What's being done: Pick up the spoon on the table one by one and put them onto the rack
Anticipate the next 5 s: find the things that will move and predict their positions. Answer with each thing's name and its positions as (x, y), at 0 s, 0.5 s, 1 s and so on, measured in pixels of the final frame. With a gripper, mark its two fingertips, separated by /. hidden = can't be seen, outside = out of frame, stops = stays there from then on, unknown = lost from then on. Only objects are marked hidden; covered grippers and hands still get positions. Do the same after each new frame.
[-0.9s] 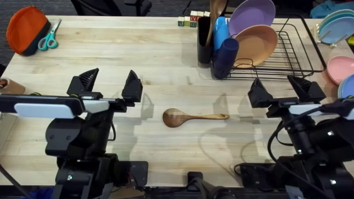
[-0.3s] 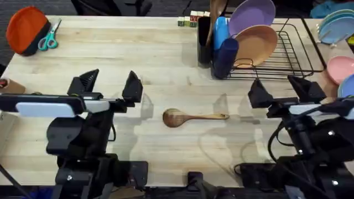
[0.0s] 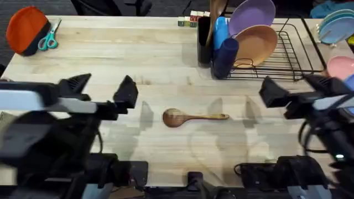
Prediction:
robot's left gripper: (90, 74)/(124, 75) (64, 46)/(109, 47) (78, 45)/(118, 46) stops
robot's right gripper: (270, 74)/(304, 73) (293, 47)/(334, 47) (297, 36)/(340, 34) (247, 66)/(272, 47) (224, 110)/(232, 74) (225, 106)/(232, 70) (218, 112)/(219, 76) (204, 122)/(200, 93) (191, 124)/(187, 98) (192, 130)/(187, 105) (189, 126)/(185, 109)

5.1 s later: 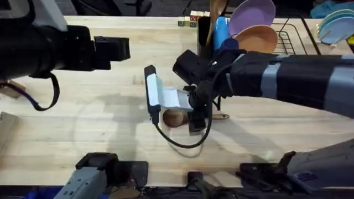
wooden spoon: (196, 117) (194, 116) (196, 117) (204, 112) (205, 66) (198, 19) (199, 9) (198, 14) (199, 20) (202, 25) (196, 25)
robot's right gripper: (188, 124)/(185, 109) (187, 117)/(186, 116) (188, 119)/(188, 118) (196, 115)/(196, 114) (200, 66)/(200, 66) (195, 8)/(195, 7) outside outside (194, 12)/(195, 12) (201, 29)/(204, 25) (196, 35)/(210, 19)

